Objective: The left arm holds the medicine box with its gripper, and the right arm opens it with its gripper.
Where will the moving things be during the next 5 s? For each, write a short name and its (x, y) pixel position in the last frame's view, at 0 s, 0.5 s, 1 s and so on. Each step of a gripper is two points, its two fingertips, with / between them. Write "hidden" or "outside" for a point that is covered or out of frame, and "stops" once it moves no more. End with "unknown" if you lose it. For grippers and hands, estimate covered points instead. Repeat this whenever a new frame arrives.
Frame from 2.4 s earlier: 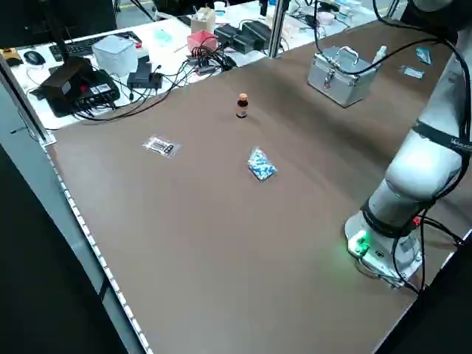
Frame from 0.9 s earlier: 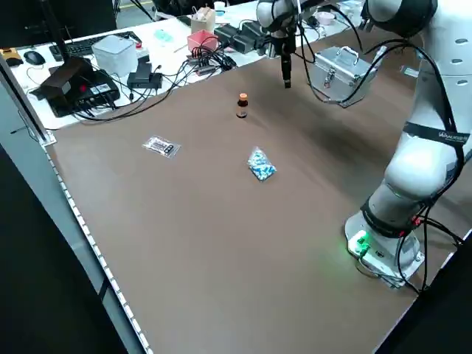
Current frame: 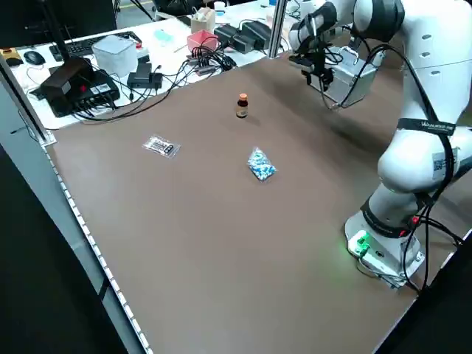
silver metal medicine box: (341, 77) (341, 77) (341, 77) (341, 77) (341, 77) (341, 77) (342, 75) (343, 73) (345, 71) (347, 68) (349, 66)
black robot gripper: (324, 91)/(309, 83) (328, 88)/(315, 82) (331, 85)/(321, 80) (333, 82)/(326, 79) stops

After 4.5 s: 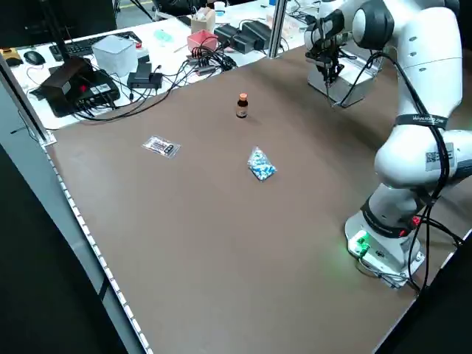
black robot gripper: (333, 81)/(328, 79) (333, 81)/(328, 79) (333, 81)/(328, 79) (333, 81)/(326, 78) (333, 80)/(323, 75) (334, 80)/(320, 73) (322, 69)/(311, 62) (305, 54)/(299, 46) (290, 41)/(291, 34) (277, 29)/(285, 23) (264, 17)/(279, 12)

